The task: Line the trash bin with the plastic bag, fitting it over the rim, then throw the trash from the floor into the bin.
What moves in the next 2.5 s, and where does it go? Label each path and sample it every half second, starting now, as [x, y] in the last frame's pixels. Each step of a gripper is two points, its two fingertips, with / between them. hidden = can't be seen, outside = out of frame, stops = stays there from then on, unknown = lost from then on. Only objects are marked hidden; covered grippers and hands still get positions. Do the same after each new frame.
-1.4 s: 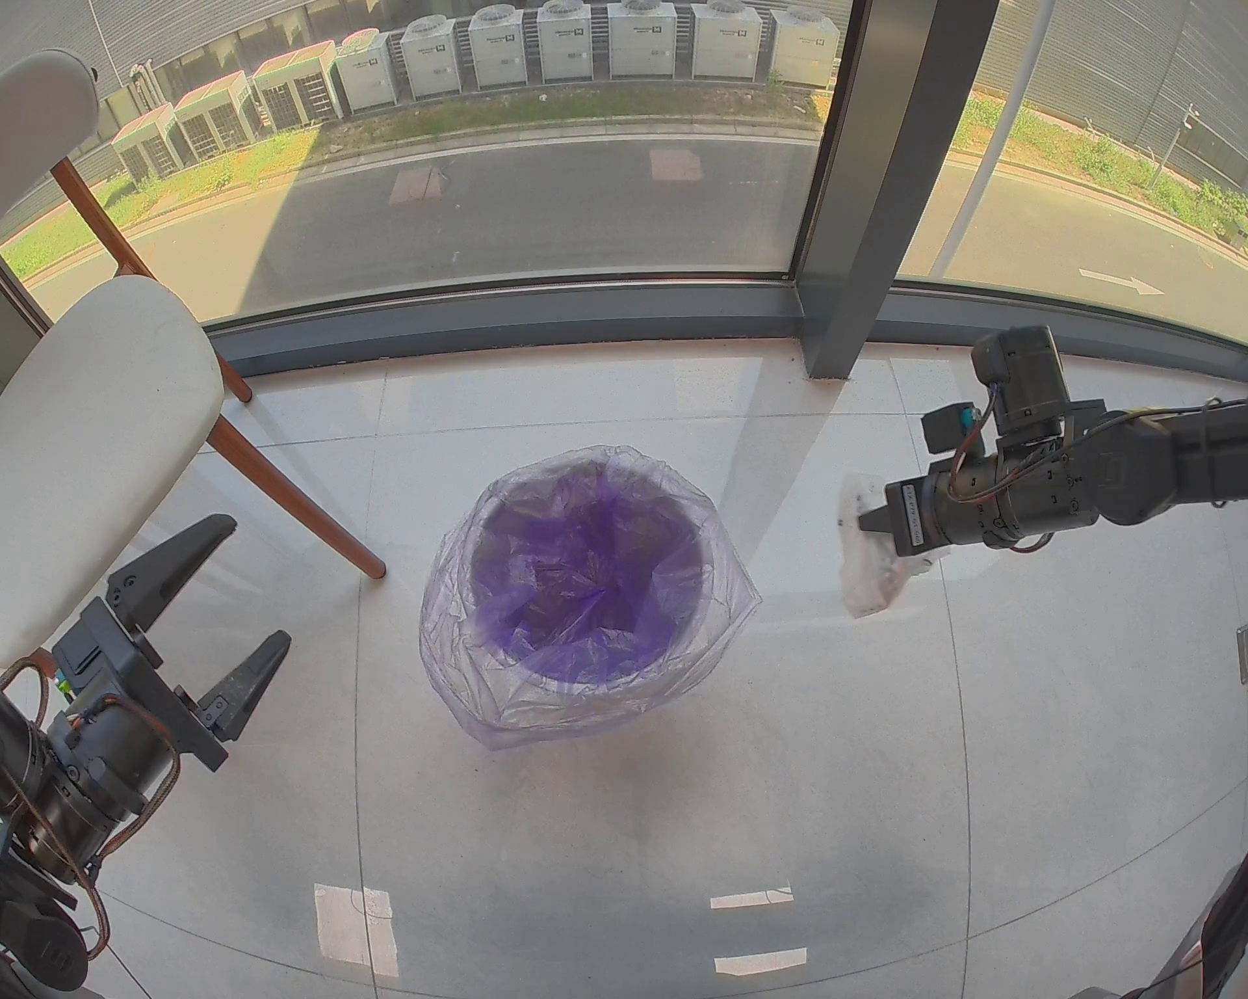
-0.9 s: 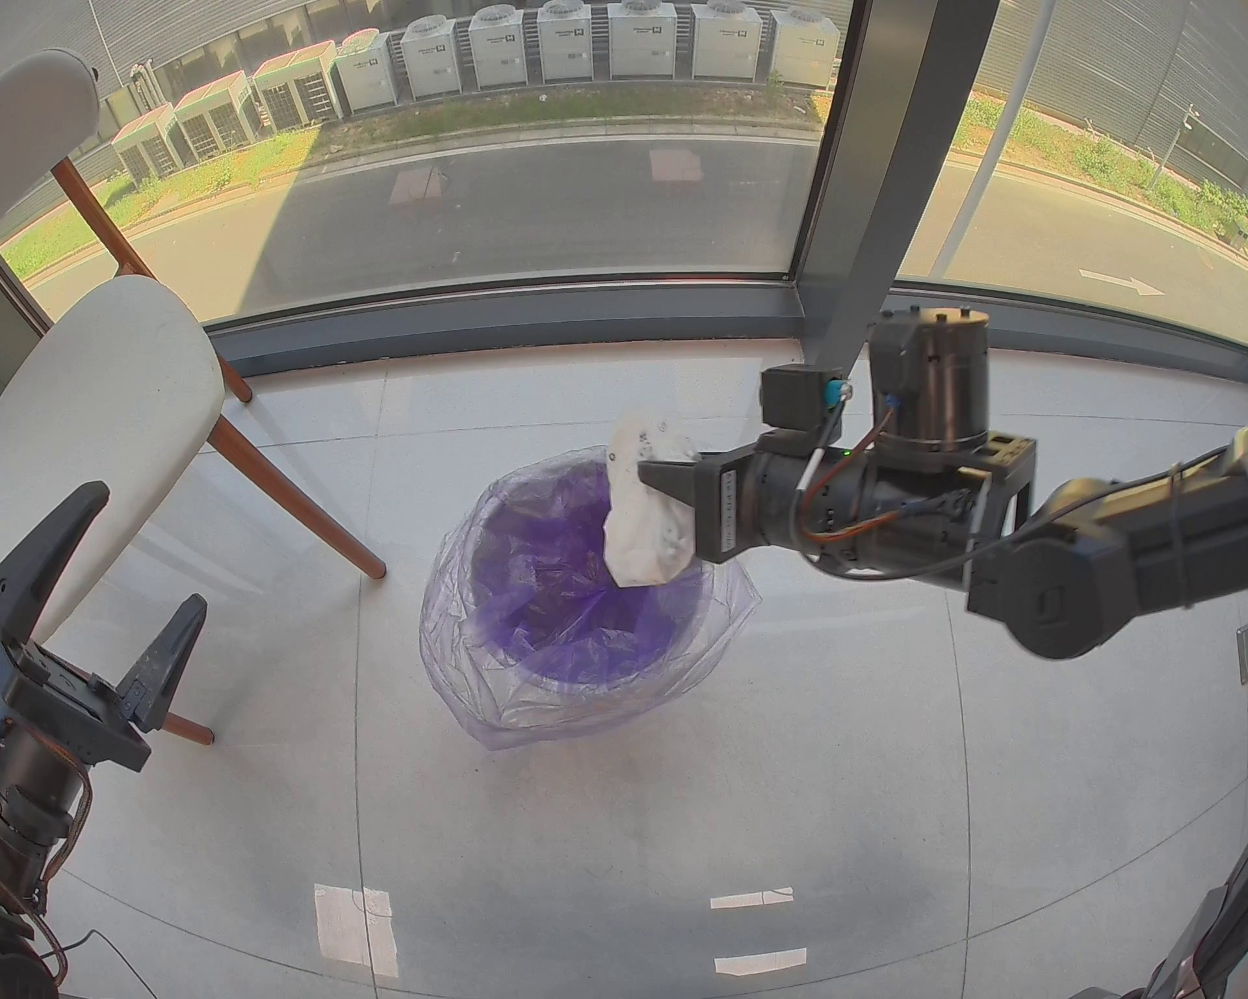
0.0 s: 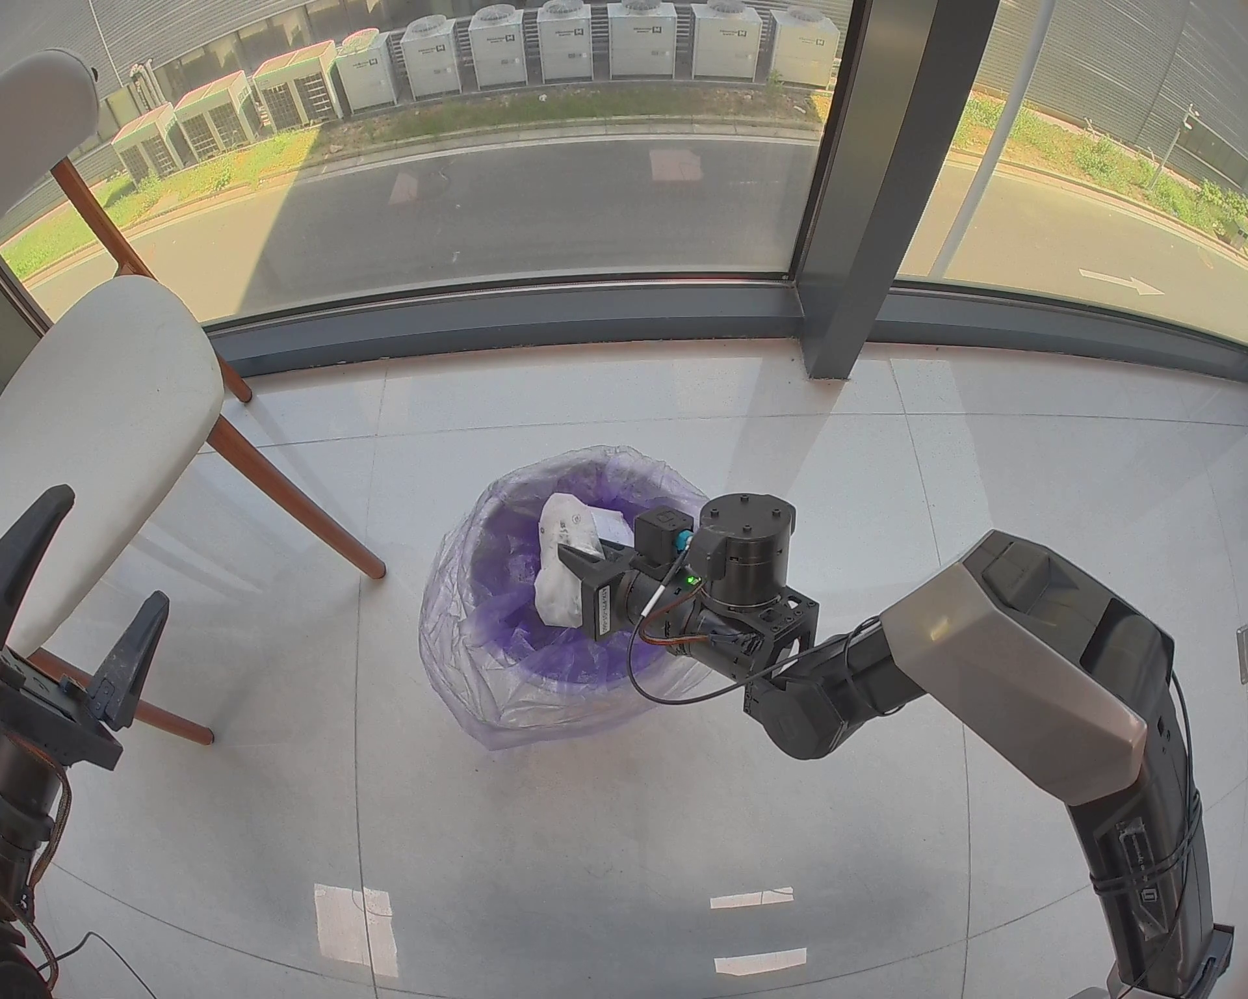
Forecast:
crumpled white tissue: [581, 560] [583, 583] [571, 605] stops
robot's left gripper: [155, 594]/[66, 492] [154, 593]/[65, 491] [138, 585]/[56, 491] [135, 689]/[112, 637] [119, 829]/[163, 864] [65, 834]/[140, 872]
robot's right gripper: [564, 548]/[576, 543] [548, 570]/[601, 547] [552, 497]/[644, 464] [867, 350]/[960, 358] [1176, 505]/[1238, 513] [1182, 799]/[1246, 758]

